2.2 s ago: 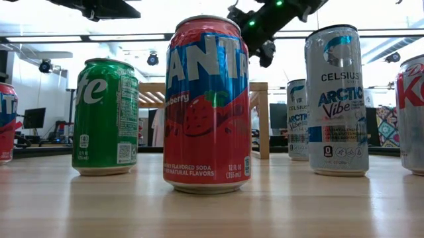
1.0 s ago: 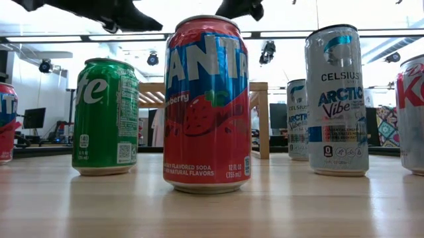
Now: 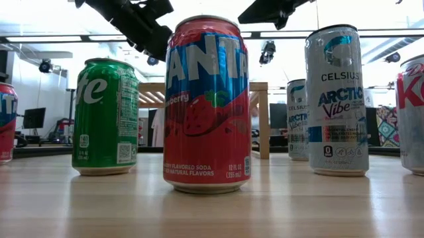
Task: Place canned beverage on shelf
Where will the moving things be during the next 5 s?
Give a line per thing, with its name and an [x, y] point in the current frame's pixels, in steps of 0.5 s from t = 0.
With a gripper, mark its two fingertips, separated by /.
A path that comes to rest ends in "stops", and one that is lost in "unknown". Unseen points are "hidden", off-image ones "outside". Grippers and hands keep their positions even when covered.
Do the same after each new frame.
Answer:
robot's left gripper: [177, 63]/[177, 63] [171, 57]/[171, 57] [174, 20]/[174, 20] outside [180, 38]/[180, 38] [185, 48]/[185, 48] [181, 44]/[181, 44] [183, 48]/[183, 48] [179, 47]/[179, 47] [178, 42]/[178, 42] [176, 43]/[176, 43]
robot's right gripper: [238, 20]/[238, 20] [238, 22]/[238, 22] [229, 21]/[229, 21] [224, 22]/[224, 22] stops

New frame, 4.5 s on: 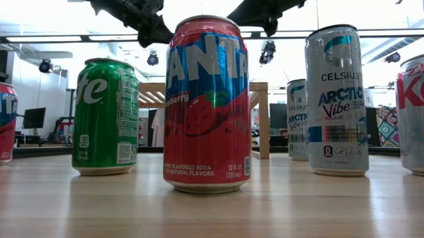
robot's left gripper: [178, 42]/[178, 42] [176, 43]/[176, 43] [169, 2]/[169, 2] outside outside outside stops
robot's right gripper: [225, 23]/[225, 23] [225, 23]/[225, 23] outside outside outside outside [280, 26]/[280, 26] [289, 52]/[289, 52] [293, 60]/[294, 60] [285, 58]/[300, 62] [287, 64]/[305, 67]

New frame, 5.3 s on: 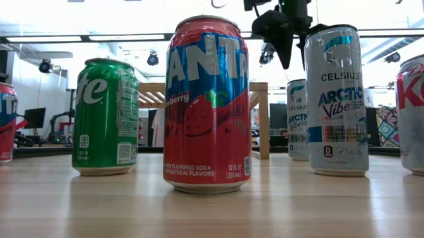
silver Celsius Arctic Vibe can: [302, 120] [302, 120] [302, 120] [302, 120] [302, 120] [302, 120] [302, 120] [304, 120] [302, 112] [285, 70] [268, 28]
robot's right gripper: [289, 68]/[307, 69] [297, 80]/[314, 80] [296, 77]/[314, 77] [291, 78]/[311, 79] [293, 82]/[312, 81] [288, 78]/[308, 79] [288, 82]/[308, 83] [292, 88]/[312, 88] [298, 104]/[315, 102] [289, 59]/[303, 64] [267, 1]/[273, 15]

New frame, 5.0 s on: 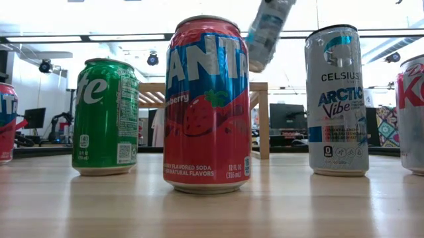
silver Celsius Arctic Vibe can: [268, 28] [223, 7] [206, 16] [202, 17] [196, 15] [190, 14] [178, 14] hidden [139, 0] stops
robot's left gripper: outside outside outside [189, 12]/[201, 10] [189, 15]/[205, 19] [191, 18]/[201, 20] [178, 8]/[187, 9] outside outside outside outside
robot's right gripper: [267, 1]/[273, 15] outside outside/[220, 4] outside/[219, 4] outside outside outside outside outside outside outside

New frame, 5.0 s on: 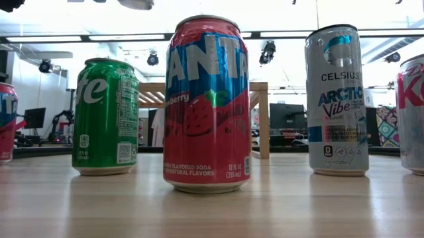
silver Celsius Arctic Vibe can: [138, 0] [171, 3] [203, 5] [229, 41] [227, 49] stops
robot's right gripper: outside outside outside [217, 30]/[226, 38] [217, 38]/[225, 44] [215, 40]/[225, 47] [214, 39]/[226, 48] [222, 19]/[233, 30] outside/[235, 6] outside outside

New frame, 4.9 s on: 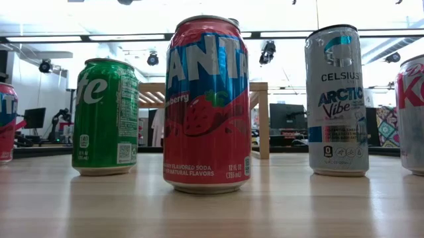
robot's left gripper: outside outside outside outside outside outside [154, 3]/[154, 3] [156, 5]/[156, 5] [157, 0]/[157, 0] outside [164, 2]/[164, 2]
robot's right gripper: outside outside/[240, 4] [247, 23]/[248, 24] [240, 40]/[240, 40] [230, 49]/[230, 49] [231, 53]/[231, 53] stops

